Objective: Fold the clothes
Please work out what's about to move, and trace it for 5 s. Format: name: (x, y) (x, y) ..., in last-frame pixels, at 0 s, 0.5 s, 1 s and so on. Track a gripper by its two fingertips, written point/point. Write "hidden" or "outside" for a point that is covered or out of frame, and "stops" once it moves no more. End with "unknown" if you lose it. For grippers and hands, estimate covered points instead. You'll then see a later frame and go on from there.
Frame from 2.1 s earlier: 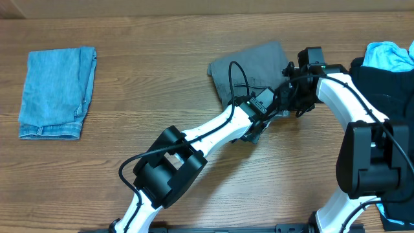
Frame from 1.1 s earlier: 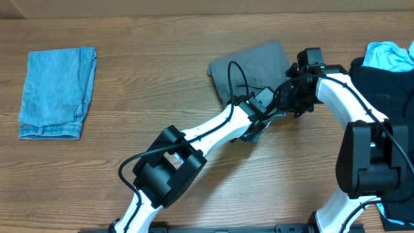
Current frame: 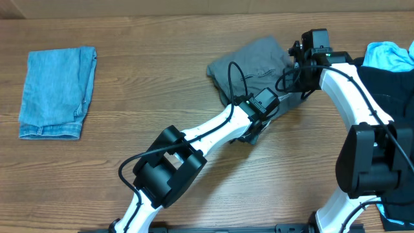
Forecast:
gray shorts: (256, 82) (260, 84) (262, 85) (264, 87) (265, 88) (265, 89) (265, 89) (263, 91) (261, 95) (240, 103) (236, 106)
robot's left gripper: (240, 132)/(240, 132) (234, 129)/(234, 129) (234, 128)/(234, 128) (228, 123)/(228, 123) (221, 57)/(225, 58) (229, 62)/(234, 61) (232, 72)/(236, 72) (222, 90)/(224, 90) (218, 59)/(218, 59) (220, 55)/(220, 55) (218, 81)/(218, 81)
robot's right gripper: (292, 85)/(292, 85) (296, 95)/(296, 95) (296, 99)/(296, 99) (290, 103)/(303, 103) (288, 88)/(310, 89) (288, 73)/(288, 73) (285, 83)/(285, 83) (280, 103)/(280, 103) (278, 109)/(278, 109) (247, 121)/(247, 121) (259, 110)/(262, 110)

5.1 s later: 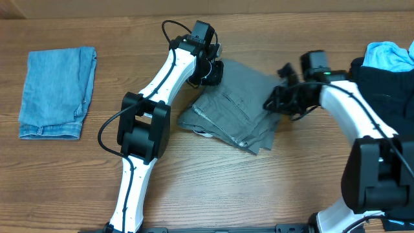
robot's left gripper: (217, 82)/(217, 82) (216, 87)/(216, 87) (215, 92)/(215, 92) (213, 83)/(213, 83) (212, 109)/(212, 109) (218, 112)/(218, 112) (217, 107)/(217, 107) (210, 119)/(210, 119) (212, 114)/(213, 114) (232, 81)/(232, 81) (235, 99)/(235, 99)
robot's right gripper: (268, 105)/(272, 106) (291, 87)/(291, 87) (283, 103)/(283, 103) (281, 93)/(281, 93) (269, 112)/(269, 112) (257, 140)/(257, 140) (259, 128)/(259, 128) (256, 140)/(256, 140) (258, 137)/(258, 137) (263, 103)/(263, 103) (263, 116)/(263, 116)

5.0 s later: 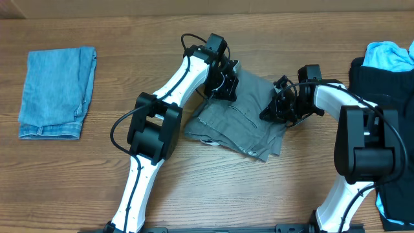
robot's left gripper: (235, 99)/(235, 99) (238, 63)/(238, 63) (226, 84)/(226, 84) (220, 72)/(220, 72) (175, 68)/(194, 65) (185, 81)/(205, 80) (188, 82)/(208, 81) (188, 82)/(208, 82) (189, 83)/(207, 82) (187, 83)/(207, 83) (182, 81)/(204, 81)
robot's right gripper: (263, 116)/(263, 116) (276, 82)/(276, 82) (290, 98)/(290, 98) (288, 109)/(288, 109) (289, 91)/(298, 94) (267, 114)/(276, 116) (273, 124)/(286, 126) (291, 110)/(291, 110) (272, 109)/(272, 109) (270, 127)/(270, 127) (277, 113)/(277, 113)

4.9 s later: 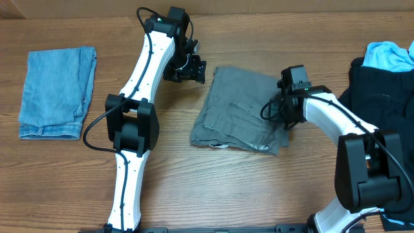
gray shorts: (243, 109) (243, 109) (243, 109) (243, 109) (244, 110) (245, 112) (244, 110) (228, 94) (172, 70) (127, 65) (90, 71)
robot's left gripper: (182, 81)/(204, 81) (189, 85)/(214, 83) (205, 96)/(229, 97) (210, 99)/(234, 102) (216, 102)/(233, 105) (223, 104)/(234, 106) (229, 106)/(230, 107) (212, 81)/(213, 81) (162, 61)/(163, 61) (104, 56)/(105, 56) (40, 63)/(40, 62)
robot's right gripper: (278, 114)/(278, 114) (264, 101)/(271, 102) (262, 112)/(267, 113) (261, 113)/(266, 113) (261, 113)/(266, 113) (261, 113)/(266, 113) (262, 110)/(269, 111) (291, 80)/(319, 88) (292, 83)/(323, 94) (292, 90)/(323, 100) (291, 97)/(322, 108)

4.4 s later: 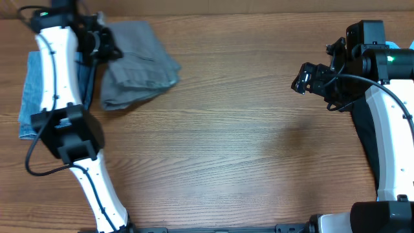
gray shorts: (135, 64) (97, 70) (59, 76) (61, 81) (58, 87) (57, 88) (57, 88) (57, 89) (58, 90) stops
folded blue denim shorts: (57, 93) (57, 93) (57, 93) (57, 93) (56, 99) (56, 100) (56, 100) (56, 100) (57, 101) stops
robot's left gripper: (118, 56)/(119, 56) (49, 61)/(50, 60) (35, 77)/(35, 76) (39, 95)/(40, 94) (40, 104)/(41, 102) (29, 116)/(43, 94) (12, 84)/(12, 84) (58, 109)/(58, 109) (80, 116)/(80, 116) (83, 113)/(83, 113) (32, 90)/(32, 89)
robot's right gripper: (292, 89)/(323, 99) (291, 97)/(322, 108) (291, 98)/(322, 108) (291, 98)/(322, 109) (291, 98)/(322, 109) (291, 98)/(322, 109) (291, 97)/(322, 106) (291, 92)/(322, 101) stops

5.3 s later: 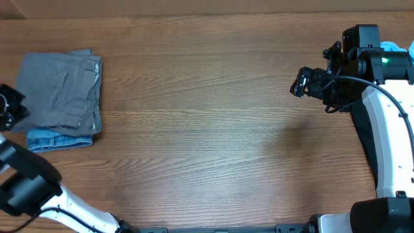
robot's left gripper: (29, 114)/(29, 114) (52, 135)/(52, 134) (8, 73)/(8, 72) (45, 79)/(45, 79) (81, 101)/(81, 101) (44, 58)/(44, 58) (55, 93)/(55, 93) (34, 120)/(34, 120) (49, 136)/(49, 136) (35, 111)/(35, 111) (44, 134)/(44, 134)

